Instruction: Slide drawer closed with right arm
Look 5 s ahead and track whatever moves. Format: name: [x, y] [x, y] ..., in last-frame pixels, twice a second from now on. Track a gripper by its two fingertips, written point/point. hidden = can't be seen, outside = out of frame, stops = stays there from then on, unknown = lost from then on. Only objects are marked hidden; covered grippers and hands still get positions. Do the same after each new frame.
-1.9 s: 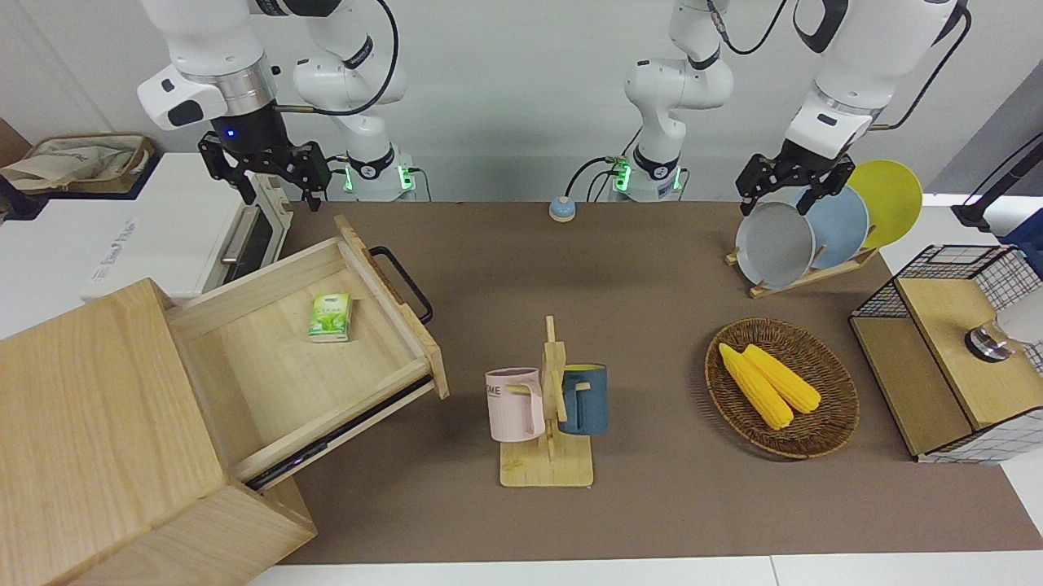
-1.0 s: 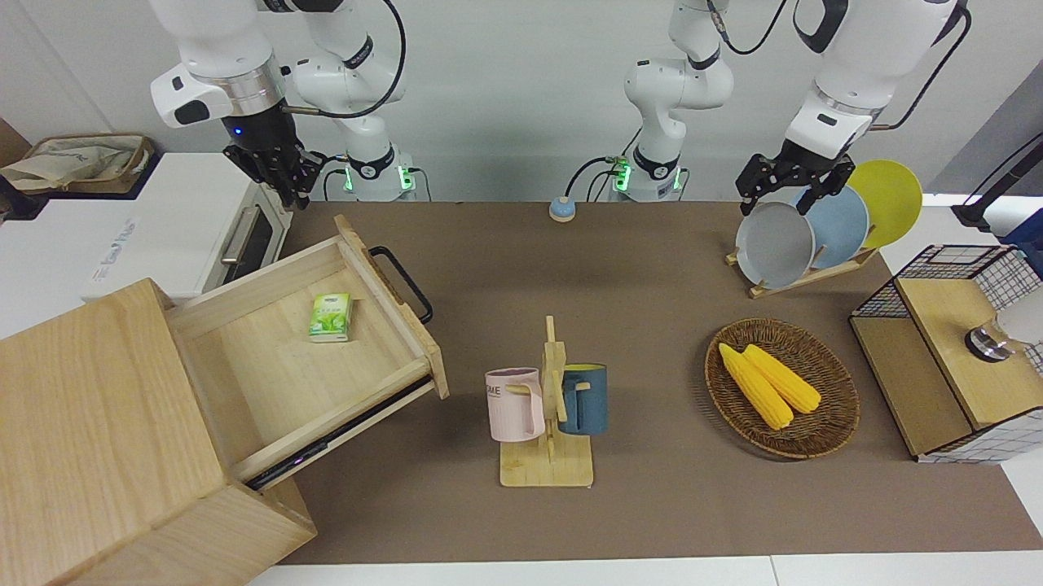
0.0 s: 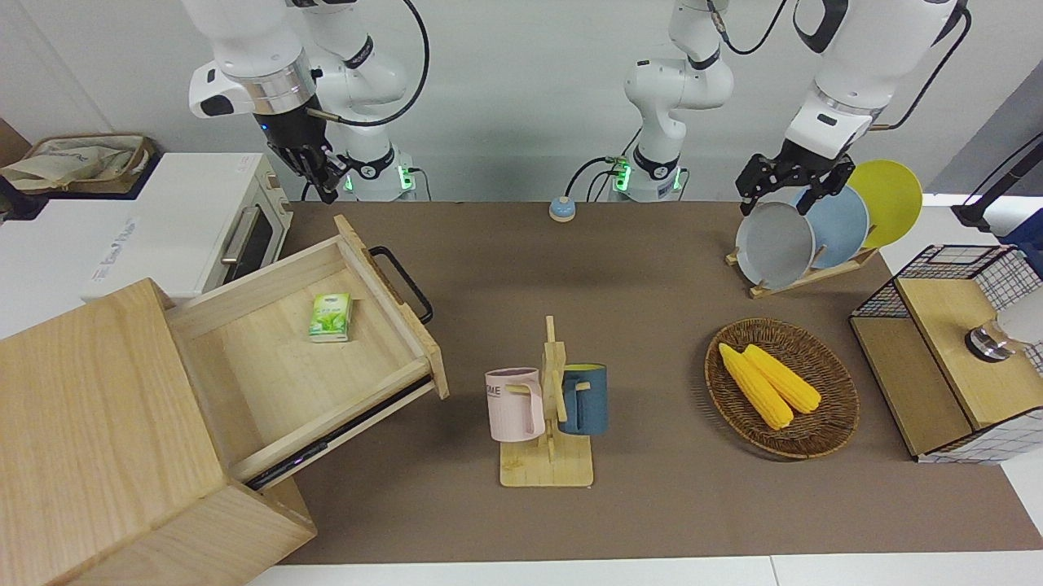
robot's right gripper: [338, 201]/[338, 201] [376, 218]/[377, 219] [413, 241]/[413, 241] [425, 253]/[425, 254] [441, 252]/[442, 253] [453, 259]/[453, 259] [447, 266]/[447, 266] [442, 276]/[442, 277] [437, 292]/[438, 292] [426, 301]/[426, 302] [422, 306]/[422, 306]

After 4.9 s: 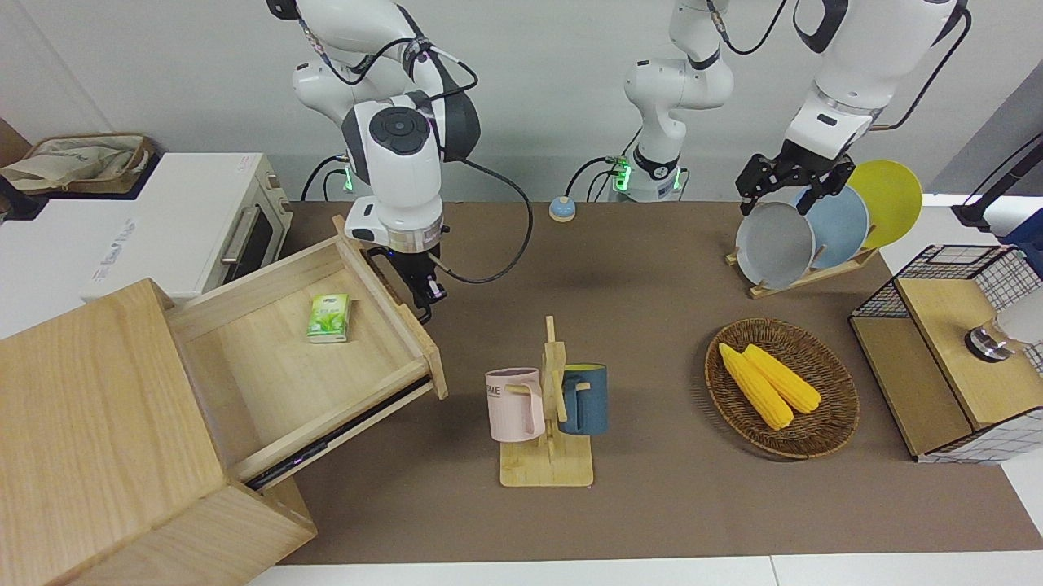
wooden drawer with black handle: [298, 352] [293, 356] [257, 374] [221, 392] [192, 406] [163, 421] [145, 430] [129, 439] stops
small green box: [329, 317] [322, 320] [284, 339] [247, 357] [218, 371] [188, 385] hidden hidden hidden hidden hidden
robot's right gripper: [423, 304]/[423, 304] [413, 312]/[414, 312] [388, 322]/[388, 322] [356, 334]/[356, 334] [324, 349]/[324, 349] [299, 363]/[300, 363] [271, 376]/[271, 376] [258, 385]/[258, 386] [258, 386]/[258, 387] [258, 388]/[258, 388] [257, 376]/[258, 377]

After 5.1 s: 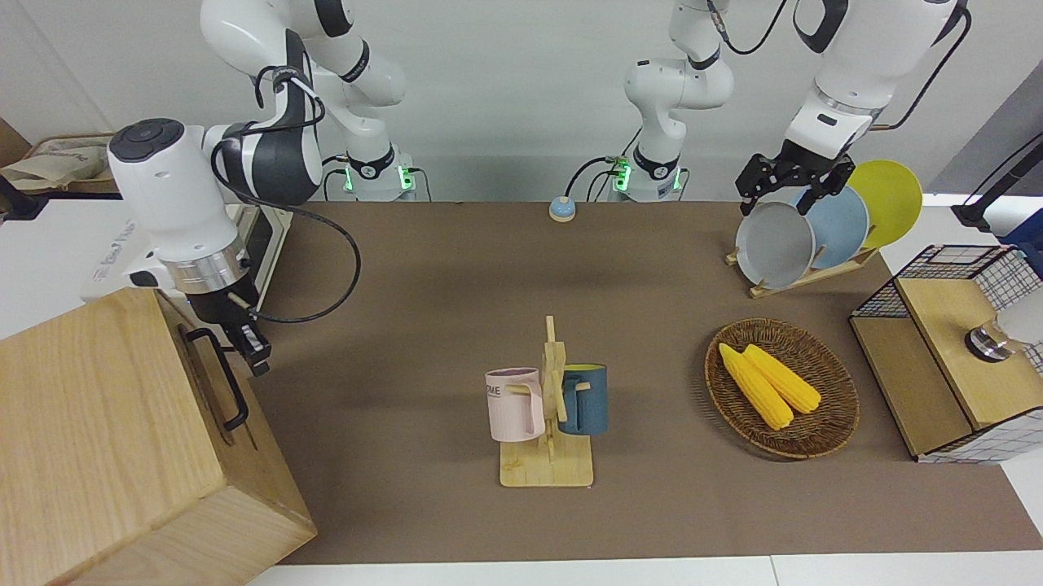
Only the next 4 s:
robot's right gripper: [260, 374]/[261, 374] [275, 336]/[296, 351] [274, 300]/[319, 319] [281, 263]/[331, 277] [271, 220]/[323, 232] [267, 197]/[321, 207] [259, 194]/[313, 202] [256, 189]/[312, 197] [257, 185]/[313, 193]

